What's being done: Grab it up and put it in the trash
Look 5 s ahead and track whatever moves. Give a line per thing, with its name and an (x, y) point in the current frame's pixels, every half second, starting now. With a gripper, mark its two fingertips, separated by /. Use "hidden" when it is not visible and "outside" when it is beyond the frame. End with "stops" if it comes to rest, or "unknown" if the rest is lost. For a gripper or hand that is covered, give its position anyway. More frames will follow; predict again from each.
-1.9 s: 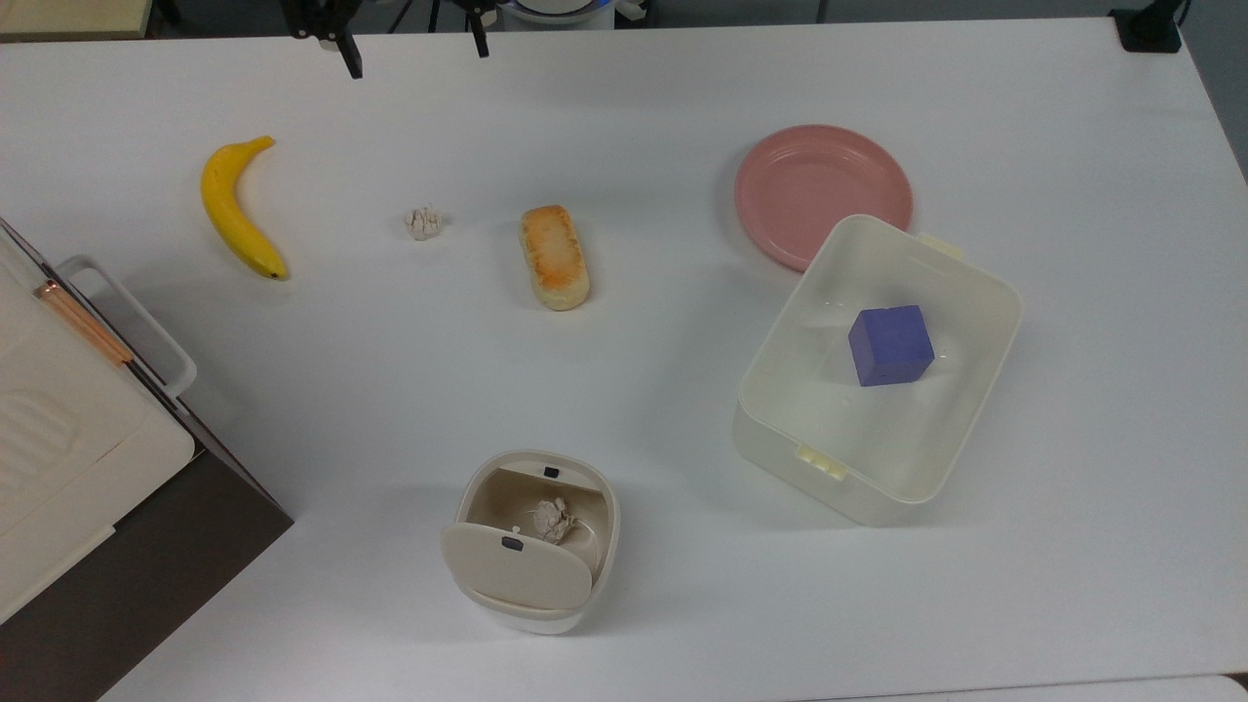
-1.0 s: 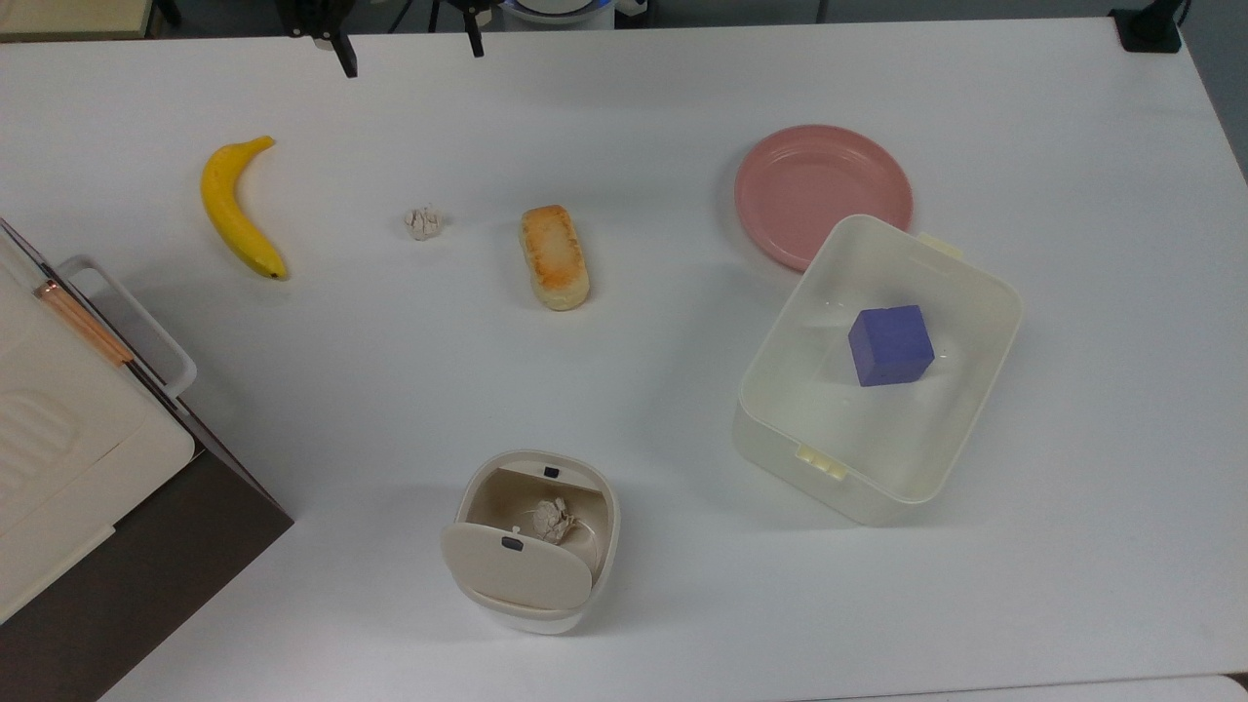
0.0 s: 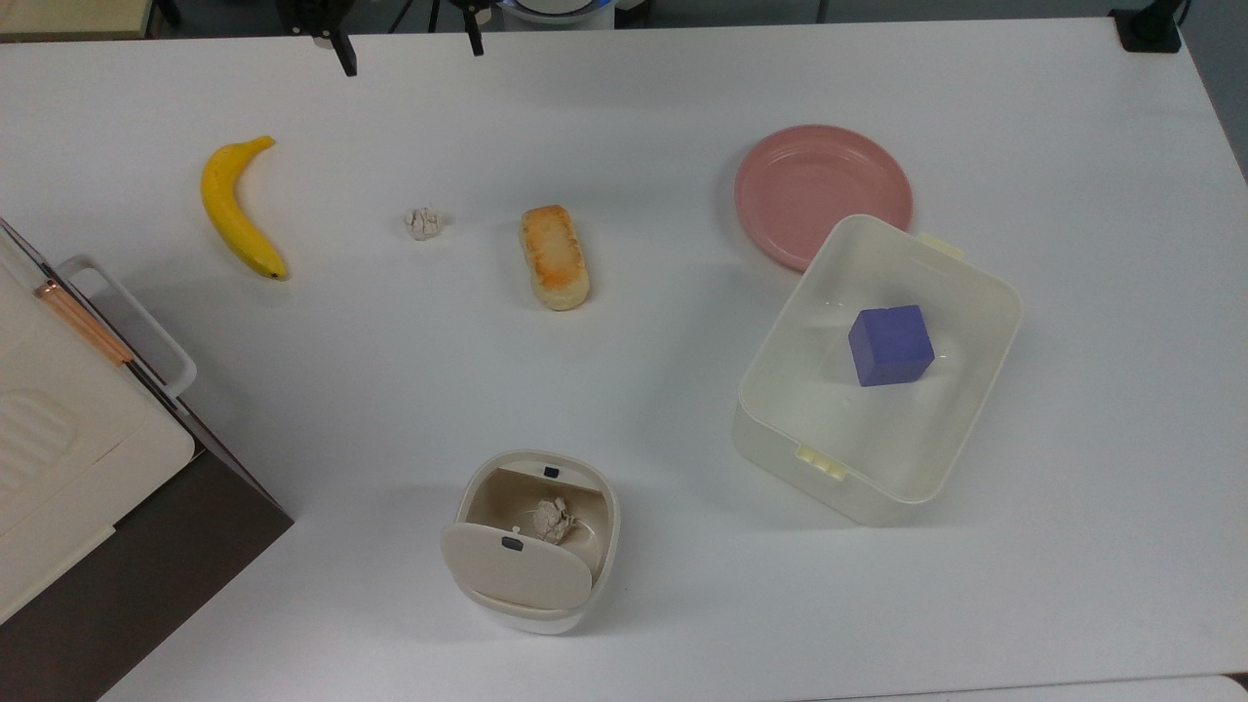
gripper: (359, 72)/(474, 54) (358, 71)/(473, 53) (358, 71)/(474, 53) (362, 76)/(476, 58) (373, 89)/(481, 71) (371, 137)/(472, 124) (380, 141)/(476, 129) (388, 173)/(478, 162) (379, 184)/(466, 176) (380, 199)/(464, 191) (371, 201)/(453, 196)

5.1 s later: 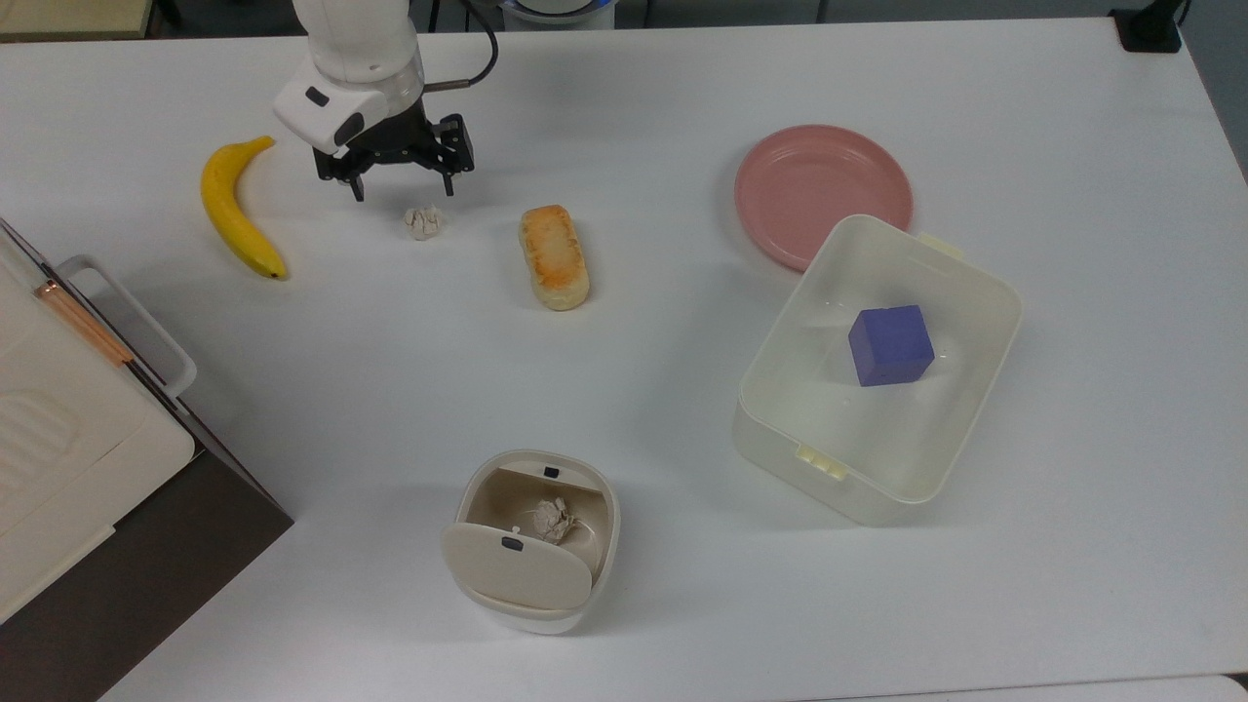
small crumpled paper ball: (423, 224) (423, 224) (423, 224) (423, 224) (423, 224) (423, 224) (423, 224) (419, 226) (416, 228) (410, 215) (450, 176)
gripper: (368, 203)/(449, 197) (365, 203)/(446, 198) (384, 221)/(464, 213) (387, 229)/(466, 220) (386, 236)/(465, 228) (389, 238)/(463, 230) (393, 238)/(450, 232) (409, 236)/(428, 234) (410, 236)/(428, 234) (403, 223)/(421, 222) (445, 181)/(465, 179)

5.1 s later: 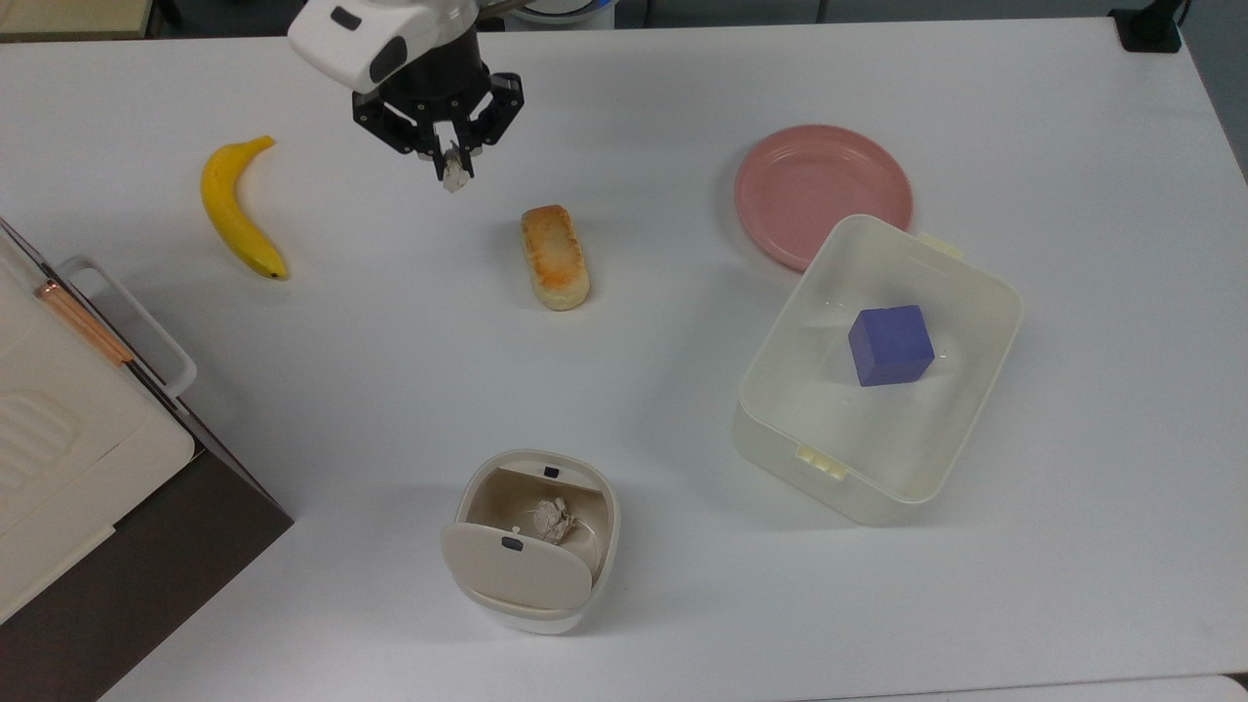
small crumpled paper ball: (454, 172) (460, 129) (481, 132) (498, 221) (509, 309) (504, 368) (496, 408) (496, 426) (501, 451) (505, 478) (507, 483)
gripper: (447, 177)/(467, 175) (452, 137)/(474, 134) (474, 131)/(495, 128) (484, 224)/(505, 221) (501, 309)/(523, 305) (491, 391)/(514, 387) (481, 425)/(505, 421) (483, 436)/(508, 433) (488, 454)/(512, 452) (493, 487)/(516, 485) (495, 492)/(518, 489)

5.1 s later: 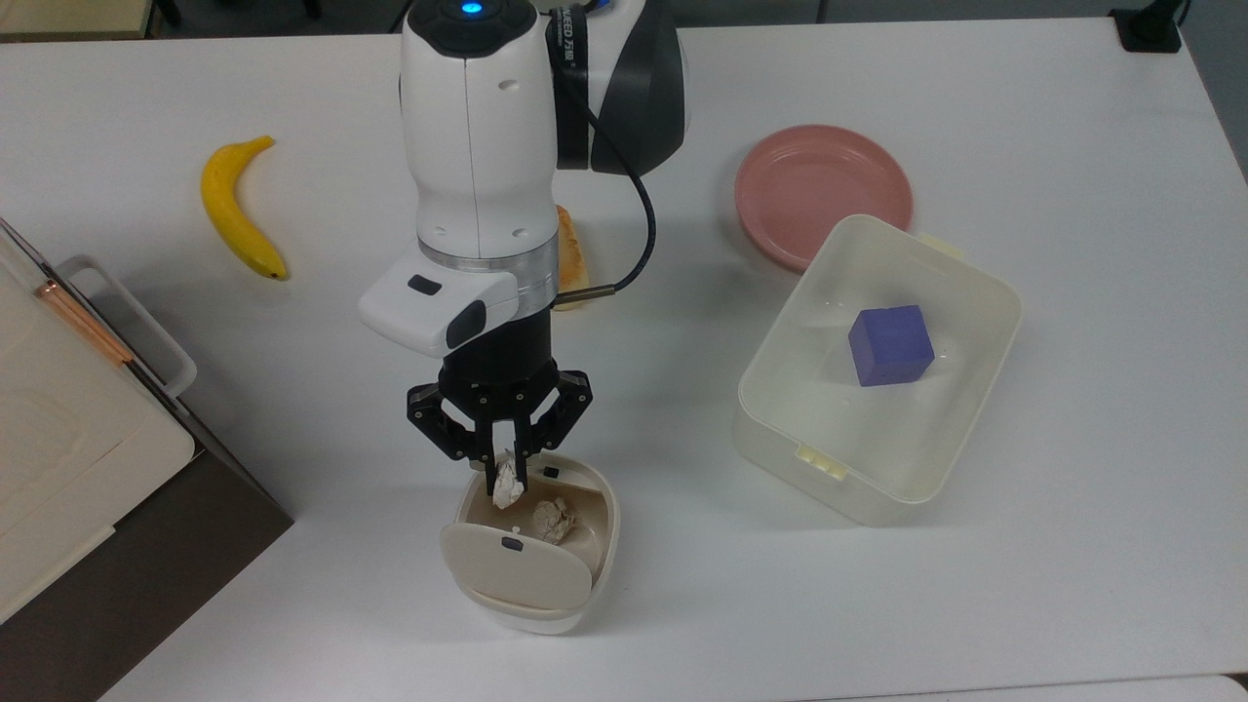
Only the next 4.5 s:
small crumpled paper ball: (507, 484) (514, 526) stops
gripper: (495, 492)/(518, 489) (450, 488)/(533, 482) (436, 482)/(548, 475) (428, 467)/(545, 463) (425, 363)/(549, 361) (442, 187)/(558, 185) (430, 93)/(542, 93) (419, 65)/(530, 67) stops

